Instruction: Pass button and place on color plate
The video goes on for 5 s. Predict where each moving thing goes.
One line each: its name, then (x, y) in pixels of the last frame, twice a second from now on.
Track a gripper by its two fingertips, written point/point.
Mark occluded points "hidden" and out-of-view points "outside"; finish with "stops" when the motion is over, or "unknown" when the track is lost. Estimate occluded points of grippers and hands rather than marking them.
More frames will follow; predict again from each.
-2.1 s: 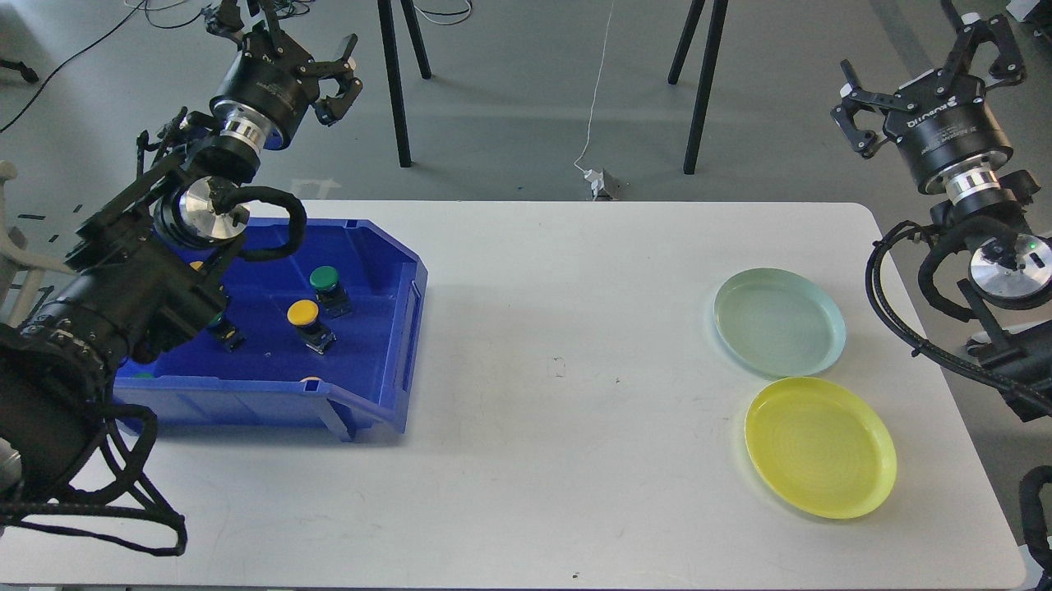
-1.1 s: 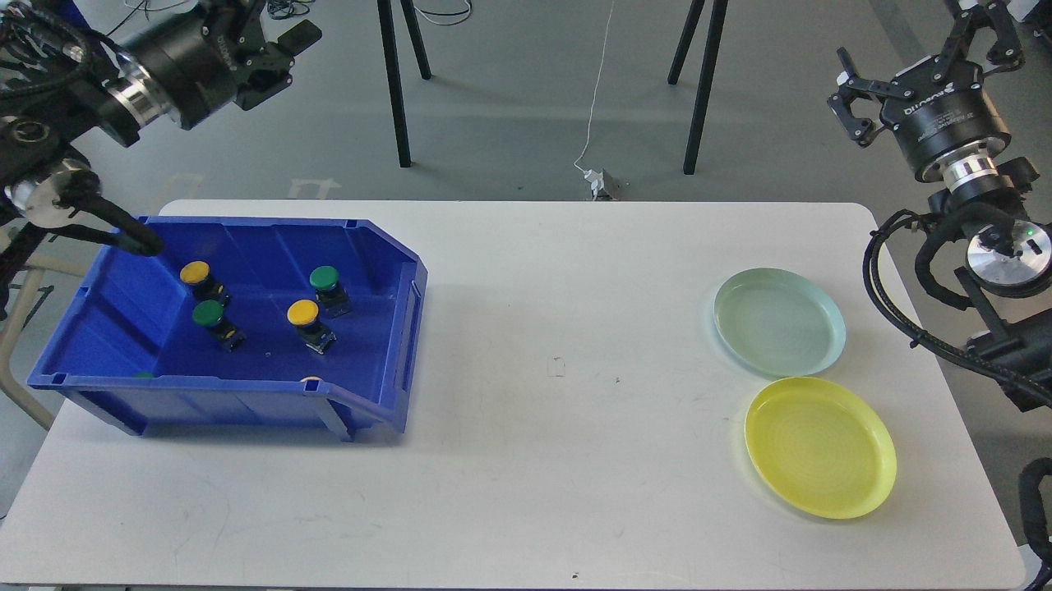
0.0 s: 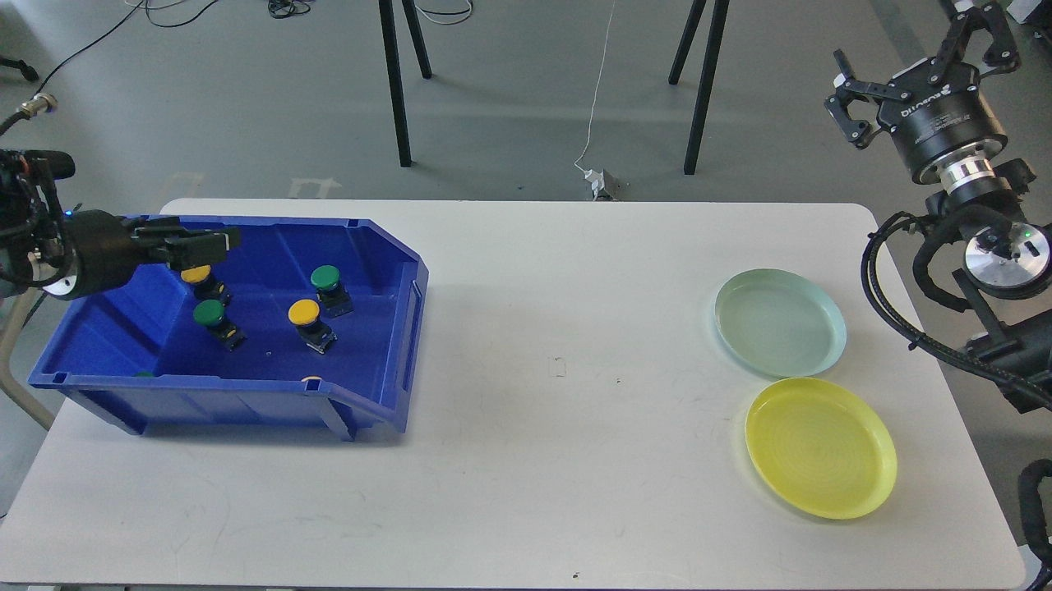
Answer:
green push button: (219, 323) (219, 323) (219, 323) (225, 323) (220, 327) (196, 280) (324, 147) (576, 28) (627, 49) (625, 51) (665, 99)
robot's left gripper: (228, 237)/(171, 231) (236, 294)/(182, 286) (237, 310)/(188, 304) (236, 315)/(205, 311) (219, 317)/(202, 315) (192, 273)/(176, 271) (266, 65)/(253, 66) outside (608, 30)/(597, 31) (606, 33)/(595, 35) (613, 32)/(580, 37)
robot's right gripper: outside/(843, 47) outside/(839, 48) outside/(839, 51) outside/(841, 50) outside/(841, 51) outside/(847, 44) outside/(881, 23) outside/(768, 54) (696, 12)/(648, 89) (632, 31)/(610, 73) (616, 39)/(607, 57)

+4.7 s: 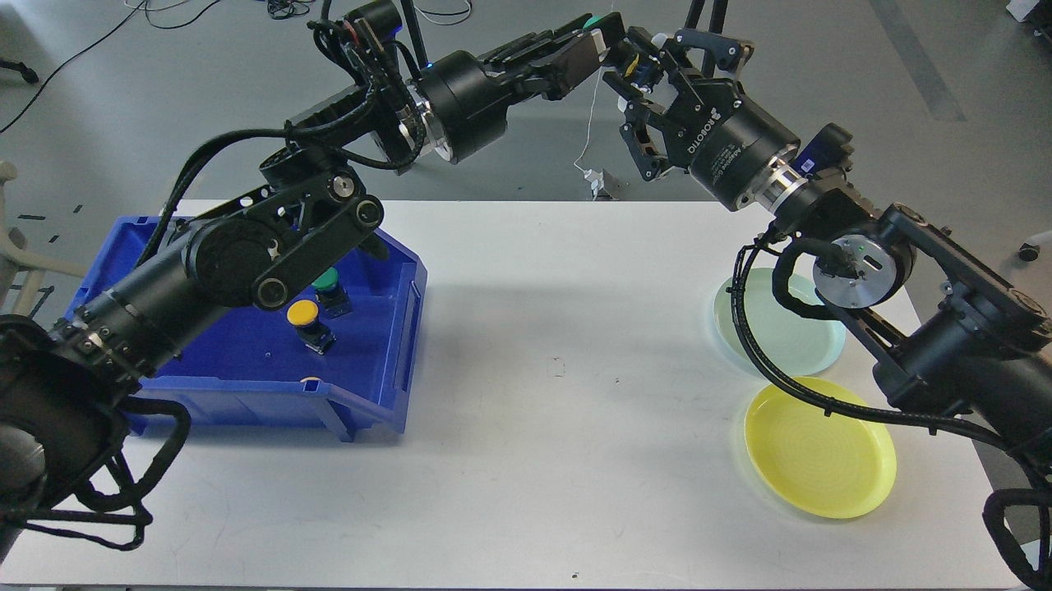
green push button: (625, 51) (682, 119) (740, 187) (784, 252) (787, 303) (783, 311) (789, 302) (796, 292) stops
robot's left gripper: (606, 32)/(595, 34) (614, 31)/(570, 37) outside outside outside outside outside outside (371, 139)/(322, 130) (333, 280)/(294, 252) (325, 313)/(287, 288)
robot's right gripper: (624, 40)/(611, 63) (619, 37)/(609, 56) (728, 59)/(718, 77) (798, 249)/(793, 263) (797, 292)/(791, 306) (795, 298)/(786, 323) (801, 283)/(784, 324) (930, 108)/(876, 170) (995, 39)/(913, 101) (978, 44)/(895, 104) (946, 58)/(863, 112)

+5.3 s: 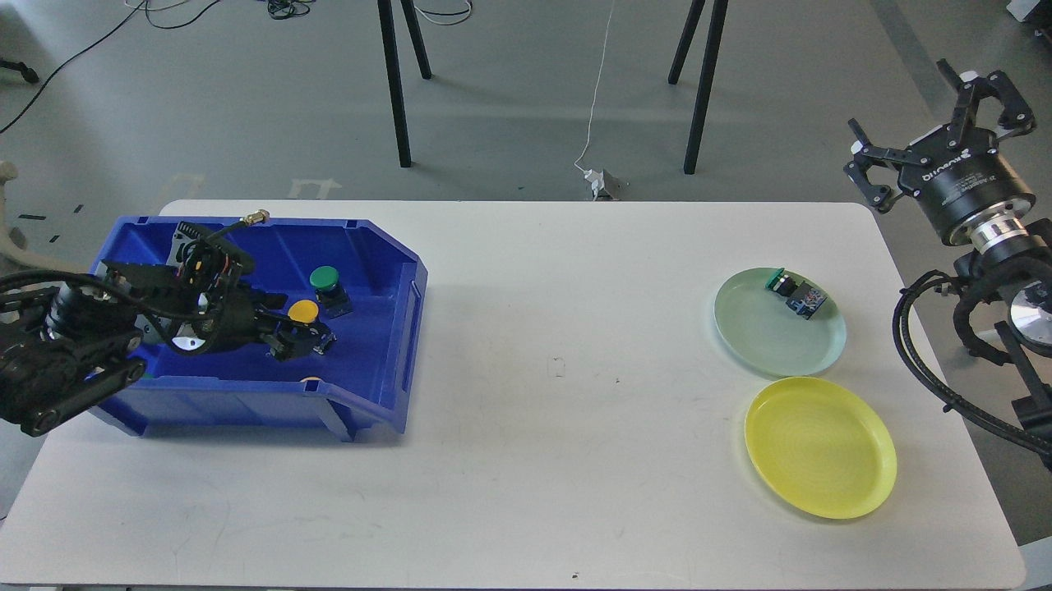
yellow push button: (311, 325) (311, 325) (314, 322) (268, 239) (458, 55) (592, 85) (616, 99) (625, 104) (663, 119) (787, 256) (812, 395)
robot's left gripper: (314, 329)/(279, 306) (315, 322)/(290, 306) (314, 316)/(296, 305) (263, 229)/(243, 216) (441, 42)/(423, 40) (581, 83)/(564, 79) (596, 87)/(579, 83) (599, 90)/(572, 85) (586, 11)/(530, 18) outside outside
robot's right gripper: (939, 62)/(857, 115) (932, 69)/(851, 122) (932, 69)/(852, 122) (935, 58)/(853, 114) (870, 51)/(802, 115) (676, 61)/(637, 133) (617, 84)/(594, 133) (611, 95)/(603, 113) (663, 72)/(653, 90) (802, 269)/(797, 285) (812, 410)/(810, 426)

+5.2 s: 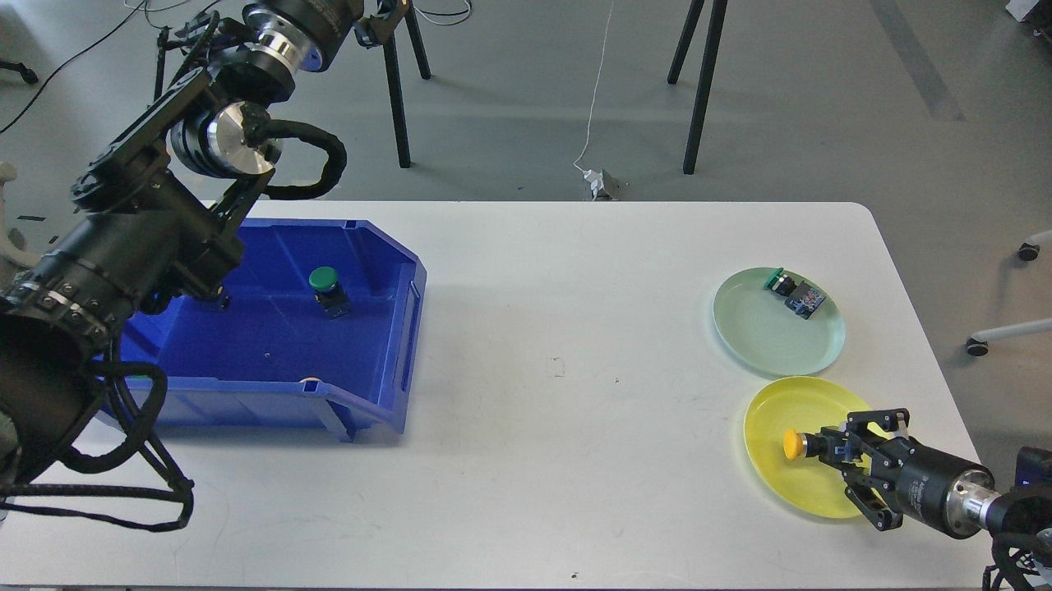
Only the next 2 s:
yellow push button: (822, 447) (808, 439) (807, 428) stops
robot's right gripper: (822, 429)/(821, 447) (824, 420)/(821, 461) (932, 292)/(910, 360) (1003, 34)/(911, 113) outside

